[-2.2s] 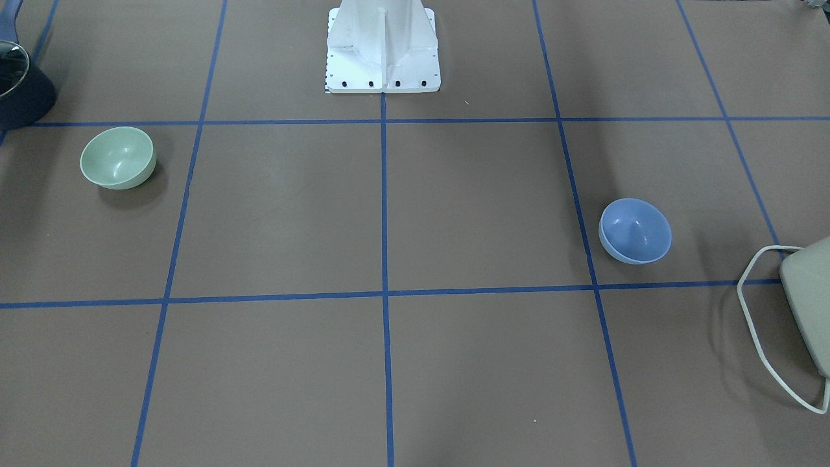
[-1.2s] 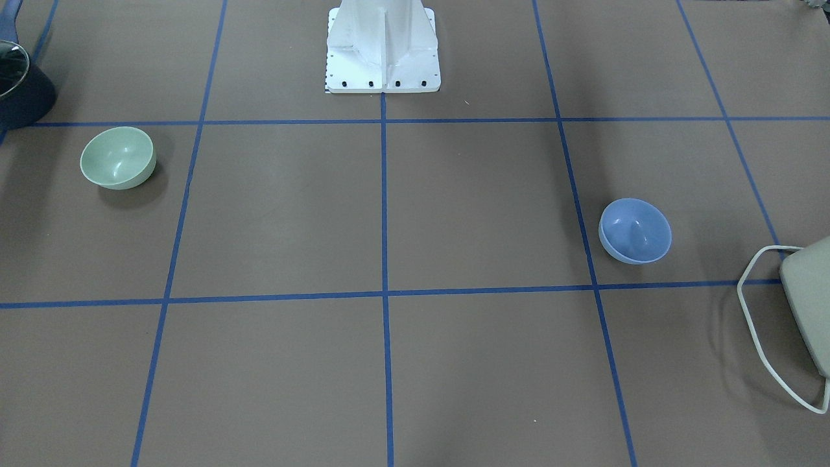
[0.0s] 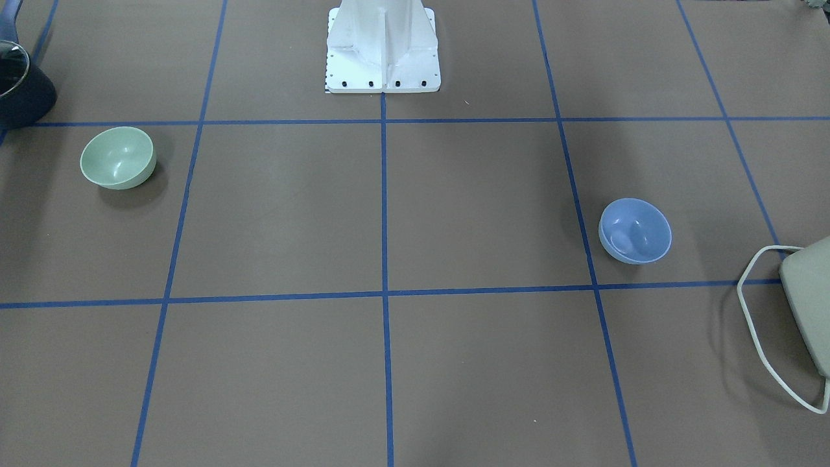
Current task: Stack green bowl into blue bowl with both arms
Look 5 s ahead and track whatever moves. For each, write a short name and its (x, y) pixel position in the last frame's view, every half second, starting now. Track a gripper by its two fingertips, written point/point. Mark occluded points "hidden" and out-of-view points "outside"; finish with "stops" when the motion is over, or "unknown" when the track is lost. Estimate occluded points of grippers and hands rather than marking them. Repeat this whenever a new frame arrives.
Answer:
blue bowl: (635, 231) (635, 231) (635, 231) (635, 231) (635, 231) (571, 224) (508, 218) (447, 212) (385, 207) stops
robot's left gripper: outside outside/(785, 193) (717, 232)/(672, 224) (690, 241)/(655, 235) (664, 241)/(662, 241) (628, 234)/(626, 233) (492, 223)/(491, 222) (421, 215)/(420, 214) (415, 211)/(406, 209) (474, 214)/(432, 203) (681, 235)/(626, 216)
robot's right gripper: outside outside outside outside outside outside outside outside outside outside (43, 151)/outside

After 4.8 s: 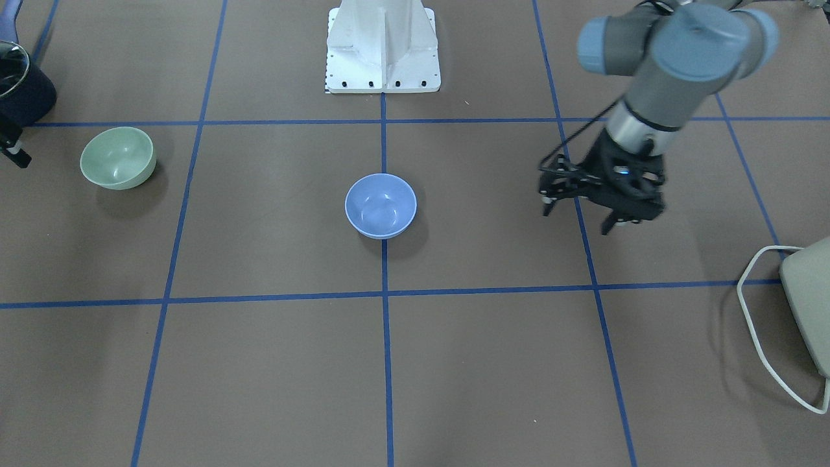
green bowl: (118, 158) (118, 158) (118, 158) (118, 158) (134, 165) (155, 175) (176, 184) (285, 179) (335, 181) (358, 187) (380, 194)
robot's left gripper: (599, 231)/(546, 213) outside/(790, 199) outside outside outside outside outside outside stops
robot's right gripper: (25, 163)/outside (66, 143)/(12, 149) (83, 157)/(31, 164) (92, 171)/(59, 177) (97, 170)/(84, 173) (89, 171)/(86, 171) (126, 191)/(124, 191) (250, 183)/(247, 183) (333, 189)/(330, 189) (344, 194)/(342, 193) (348, 195)/(345, 195)

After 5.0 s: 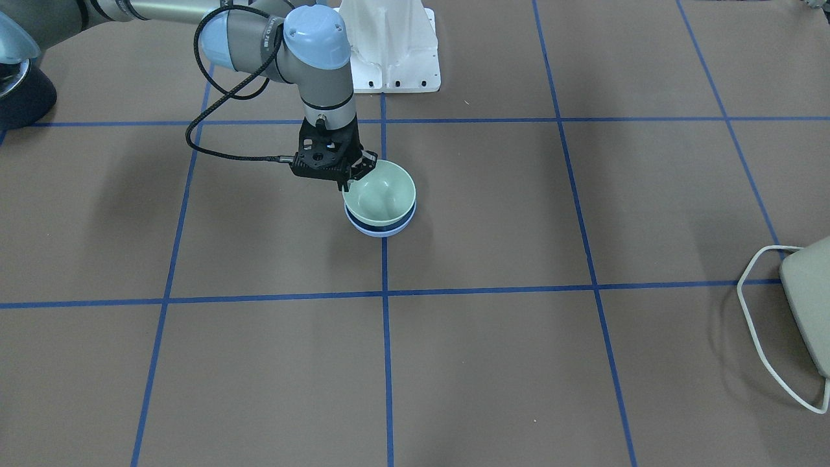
robot's right gripper: (347, 195)/(345, 194) (357, 204)/(355, 204) (359, 207)/(350, 206) (332, 230)/(292, 227) (186, 269)/(127, 271) outside outside outside stops

